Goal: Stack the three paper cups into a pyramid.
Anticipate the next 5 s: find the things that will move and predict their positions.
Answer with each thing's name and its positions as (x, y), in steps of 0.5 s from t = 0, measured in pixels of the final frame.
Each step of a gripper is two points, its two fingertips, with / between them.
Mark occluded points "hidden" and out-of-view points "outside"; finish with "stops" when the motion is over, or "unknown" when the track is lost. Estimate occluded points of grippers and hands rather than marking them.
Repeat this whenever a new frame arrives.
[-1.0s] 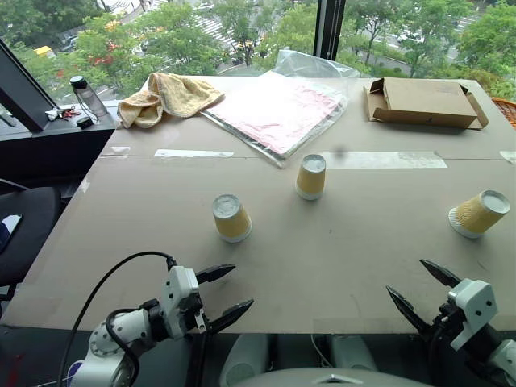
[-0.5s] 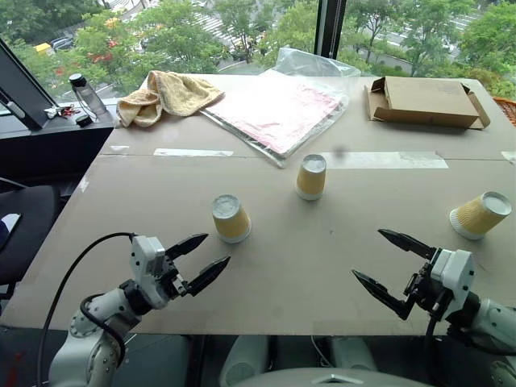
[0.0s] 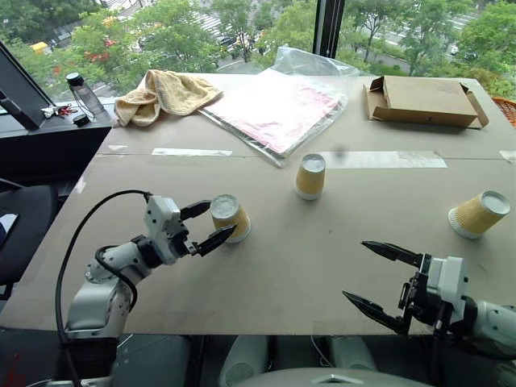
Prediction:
yellow ribbed paper cup: (231, 219) (244, 216) (293, 213) (327, 214) (361, 214) (368, 211) stops
yellow ribbed paper cup: (311, 177) (311, 177) (311, 177) (311, 177) (311, 177) (311, 177) (311, 177) (311, 177) (312, 177) (319, 180) (328, 191)
left gripper: (214, 201)/(237, 225) (235, 202)/(252, 215) (289, 198)/(302, 214) (326, 198)/(338, 216) (364, 198)/(375, 216) (370, 195)/(381, 213) (372, 194)/(384, 212) (366, 172)/(383, 203) (309, 132)/(332, 152) (316, 164)/(332, 184) (325, 178)/(336, 195)
right gripper: (360, 243)/(342, 292) (372, 241)/(347, 286) (392, 247)/(360, 284) (405, 252)/(368, 283) (421, 264)/(379, 292) (472, 255)/(431, 283) (475, 248)/(443, 285) (476, 249)/(442, 285) (467, 246)/(433, 278) (467, 252)/(431, 283) (468, 256)/(432, 287)

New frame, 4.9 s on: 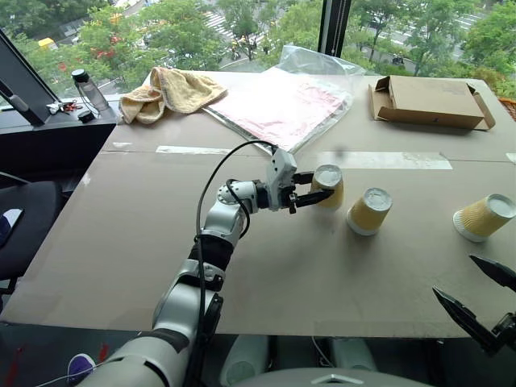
yellow ribbed paper cup: (327, 188) (331, 206) stops
yellow ribbed paper cup: (481, 214) (481, 214) (481, 214) (481, 214) (481, 214) (481, 214) (481, 214) (458, 205) (420, 189) (382, 173) (370, 174)
left gripper: (324, 174)/(335, 191) (330, 192)/(340, 210) (331, 190)/(344, 218) (298, 191)/(311, 219) (297, 202)/(303, 233) (308, 213)/(315, 251) (302, 218)/(312, 259) (287, 217)/(298, 255) (268, 214)/(280, 249) (249, 211)/(262, 243) (244, 209)/(257, 241)
right gripper: (468, 256)/(432, 287) (468, 257)/(431, 288) (468, 258)/(431, 291) (484, 257)/(440, 282) (511, 233)/(476, 248) (514, 216)/(488, 229) (508, 205)/(476, 218) (477, 188)/(446, 203) (436, 167)/(408, 187) (395, 145)/(369, 171) (386, 146)/(360, 175)

